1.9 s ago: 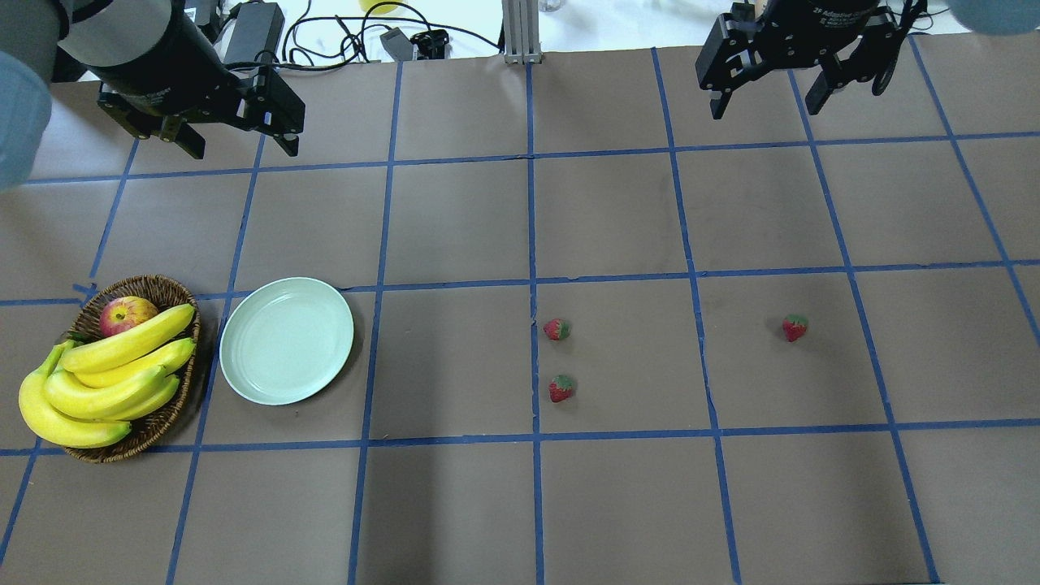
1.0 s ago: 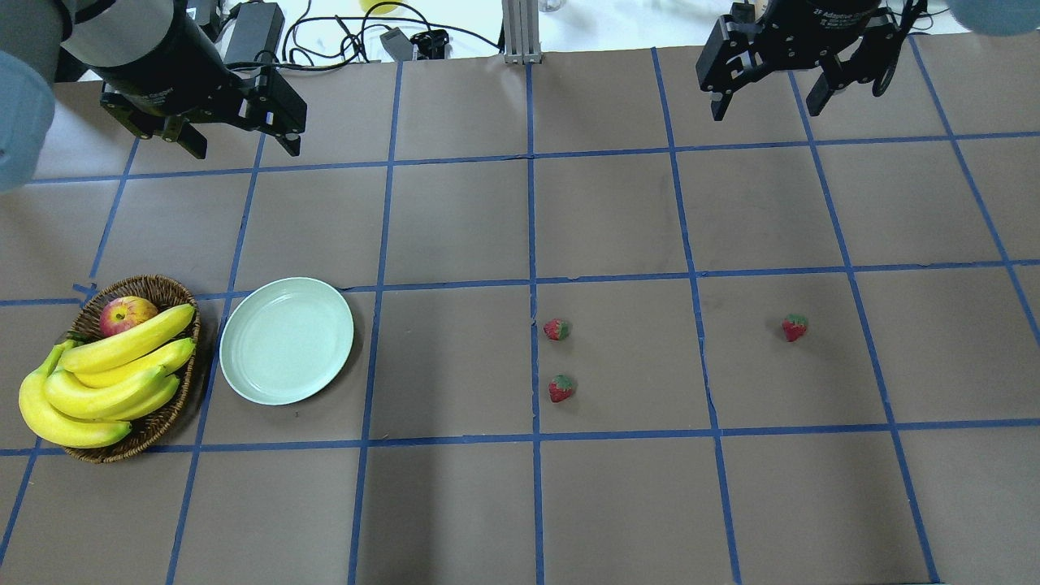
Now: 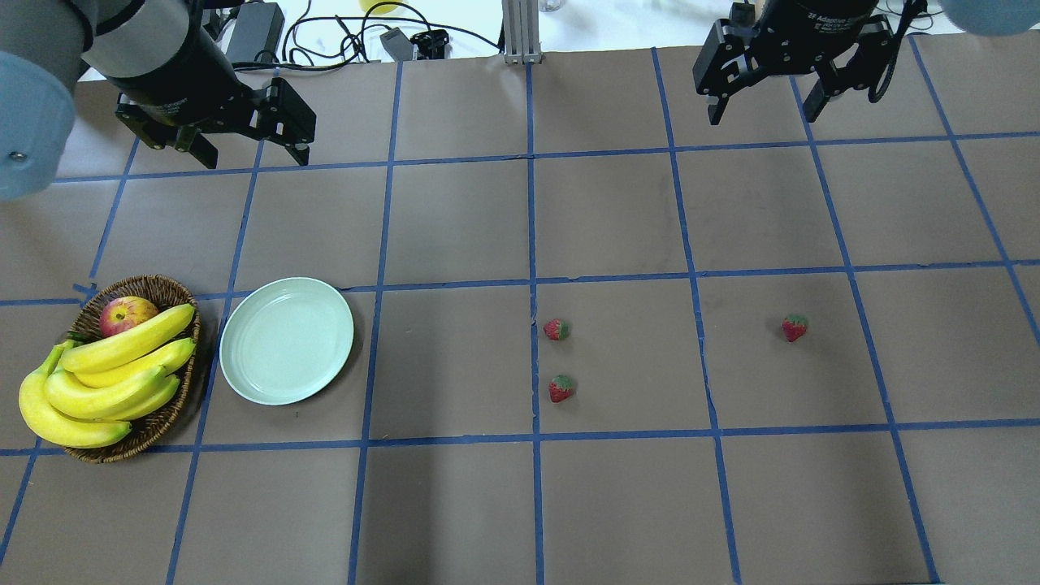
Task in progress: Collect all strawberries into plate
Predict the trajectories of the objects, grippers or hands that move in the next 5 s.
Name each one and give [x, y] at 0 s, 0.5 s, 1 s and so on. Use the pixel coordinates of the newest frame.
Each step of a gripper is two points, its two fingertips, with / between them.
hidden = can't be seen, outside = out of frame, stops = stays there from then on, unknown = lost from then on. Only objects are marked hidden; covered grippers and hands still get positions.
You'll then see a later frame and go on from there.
red strawberry: [556, 328] [556, 328] [556, 328] [556, 328] [556, 329] [532, 322] [486, 329] [476, 338] [470, 345] stops
robot's left gripper: [221, 162]/[305, 158] [277, 154]/[354, 145] [304, 155]/[380, 148] [275, 150]/[356, 147] [266, 150]/[349, 147] [264, 149]/[346, 146] [258, 147]/[341, 145] [256, 146]/[339, 145] [256, 147]/[338, 146] [260, 155]/[342, 154] [299, 201]/[374, 194]
robot's right gripper: [714, 119]/[801, 118] [639, 148]/[716, 149] [553, 235]/[614, 238] [533, 309]/[587, 312] [541, 326]/[575, 328] [527, 321]/[548, 322] [476, 326]/[497, 328] [464, 334]/[487, 336] [453, 309]/[513, 313] [537, 258]/[603, 260] [571, 318]/[635, 319]

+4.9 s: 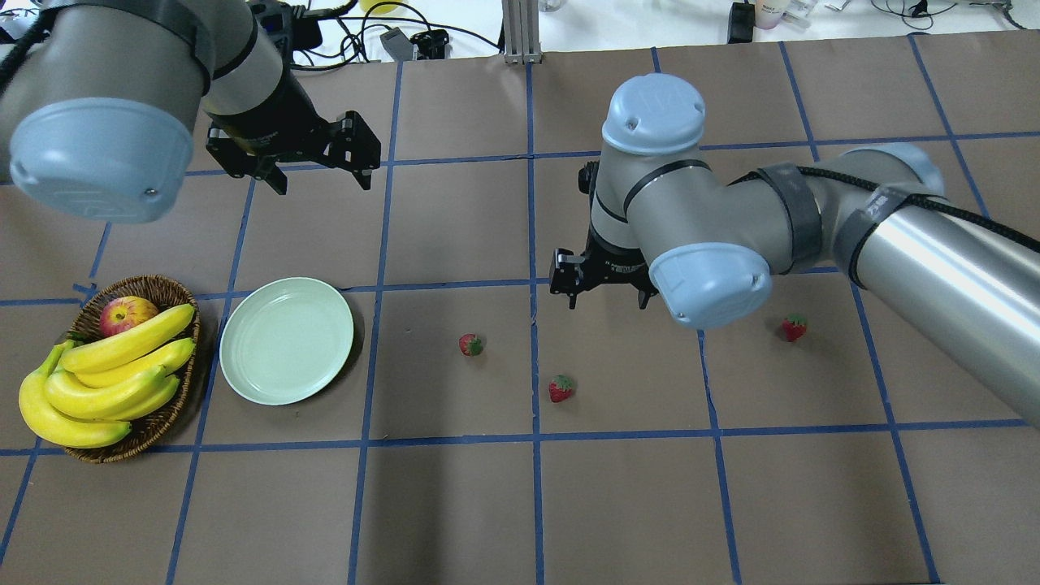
red strawberry: [470, 345] [470, 345] [470, 345] [470, 345] [470, 345] [470, 345] [469, 343] [467, 338] [427, 307] [374, 269] [310, 281]
red strawberry: [561, 388] [561, 388] [561, 388] [566, 370] [580, 344] [577, 335] [571, 333] [569, 329] [557, 328] [541, 328] [496, 335]
robot's left gripper: [289, 189]/[366, 183] [355, 250]/[421, 240] [381, 282]/[443, 272] [419, 317]/[478, 305] [430, 349]/[486, 337] [440, 345]/[491, 333] [459, 351]/[489, 344] [464, 347]/[486, 342] [449, 320]/[469, 317] [373, 275]/[394, 272] [308, 281]/[329, 279]
robot's right gripper: [572, 300]/[638, 301] [546, 376]/[604, 378] [540, 383]/[586, 384] [552, 374]/[573, 375] [574, 333]/[596, 335] [564, 329]/[586, 332] [560, 328]/[582, 331] [557, 322]/[579, 325] [555, 323]/[577, 326] [530, 321]/[552, 325] [477, 327]/[498, 330]

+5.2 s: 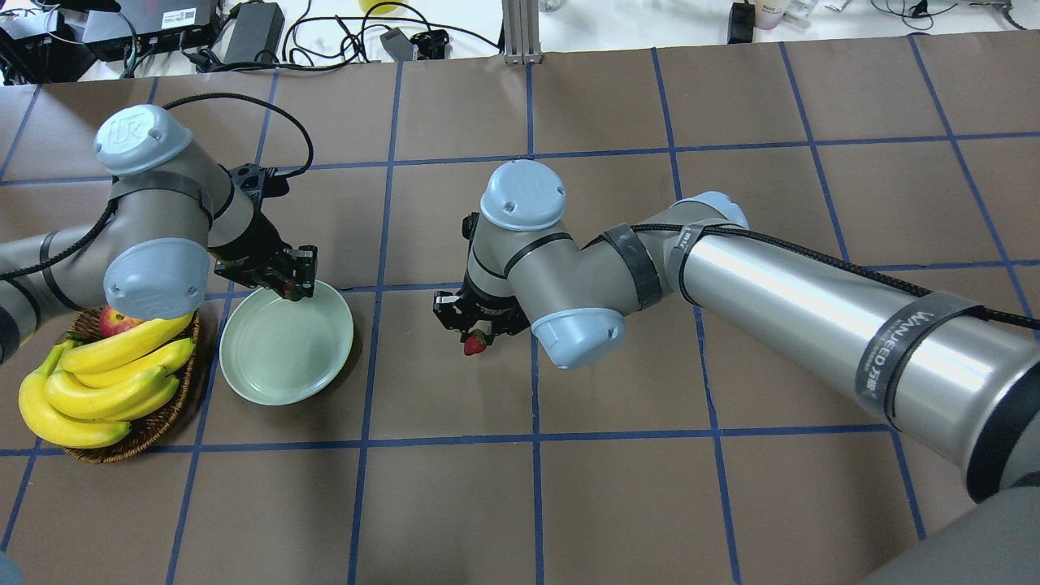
red strawberry: [476, 341] [477, 350] [473, 354] [473, 354] [473, 354] [473, 354] [473, 354] [473, 354] [467, 340] [383, 300] [292, 300]
red strawberry: hidden hidden [793, 327] [793, 327] [794, 327] [795, 328] [795, 320] [785, 300] [724, 284] [622, 297] [507, 326]
robot's left gripper: [292, 294]/[312, 292] [274, 308]/[294, 307] [265, 307]/[306, 305] [306, 299]/[362, 298] [398, 321]/[457, 316] [440, 342]/[495, 335] [453, 353]/[499, 348] [459, 362]/[497, 359] [463, 349]/[484, 347] [385, 306]/[407, 305] [290, 303]/[311, 302]
robot's right gripper: [465, 336]/[487, 338] [466, 318]/[525, 320] [592, 260]/[658, 258] [717, 268]/[782, 261] [762, 323]/[822, 316] [766, 334]/[811, 328] [782, 325]/[802, 323] [776, 303]/[797, 302] [710, 285]/[732, 285] [611, 296]/[632, 300] [489, 326]/[510, 331]

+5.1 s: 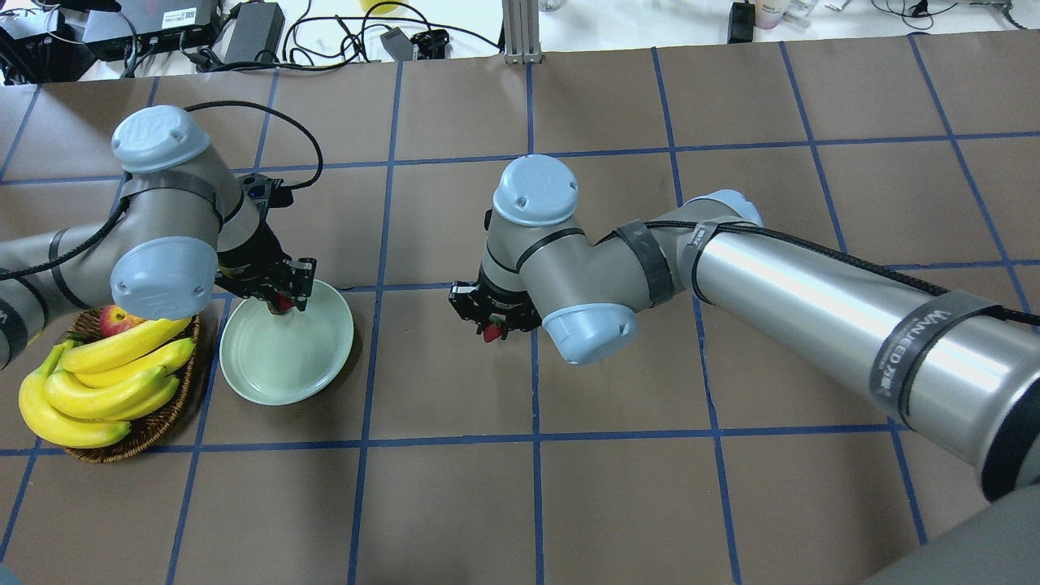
red strawberry: [281, 302] [267, 319] [270, 324] hidden hidden hidden hidden hidden hidden hidden [270, 325]
red strawberry: [492, 330] [481, 340] [481, 341] [481, 341] [481, 341] [479, 342] [478, 342] [476, 342] [458, 322] [387, 289] [309, 288]
robot's left gripper: [283, 307]/[304, 306] [261, 324]/[281, 323] [247, 322]/[298, 318] [327, 310]/[385, 307] [426, 326]/[484, 316] [448, 342]/[503, 335] [453, 344]/[496, 339] [461, 343]/[489, 341] [456, 323]/[476, 321] [380, 289]/[400, 288] [295, 289]/[315, 290]
robot's right gripper: [482, 329]/[503, 333] [462, 331]/[495, 338] [509, 276]/[574, 283] [638, 227]/[716, 225] [690, 193]/[781, 188] [704, 163]/[797, 164] [711, 161]/[804, 163] [718, 161]/[812, 162] [716, 160]/[810, 161] [714, 151]/[809, 151] [714, 150]/[809, 151]

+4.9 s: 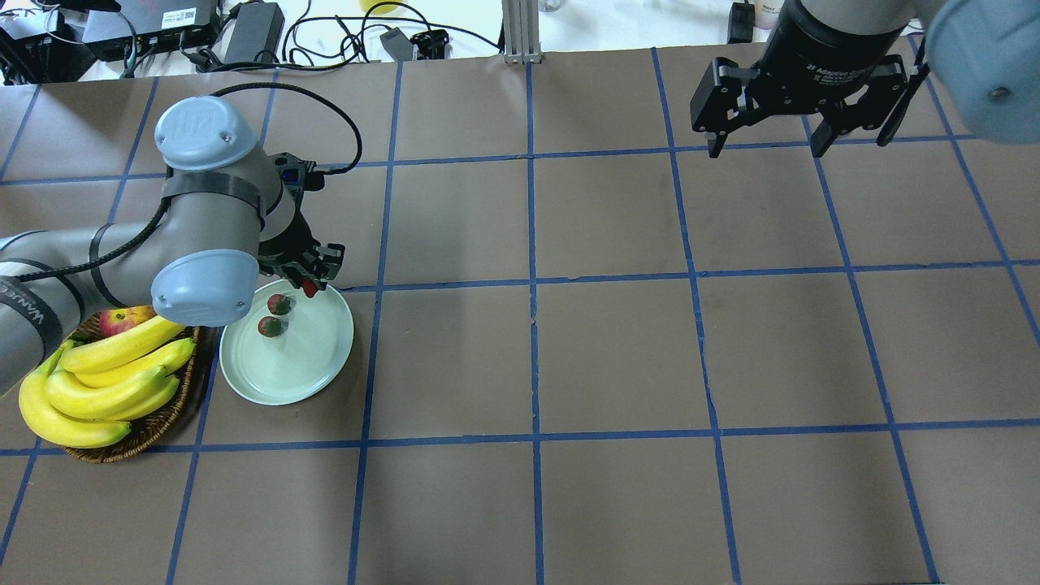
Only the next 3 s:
red strawberry: [309, 284] [309, 304] [309, 323] [309, 335] stops
robot's left gripper: [305, 284]/[326, 285] [280, 320]/[300, 322] [274, 314]/[312, 315] [227, 254]/[297, 257] [194, 202]/[277, 208] [190, 164]/[275, 172] [193, 159]/[276, 169]

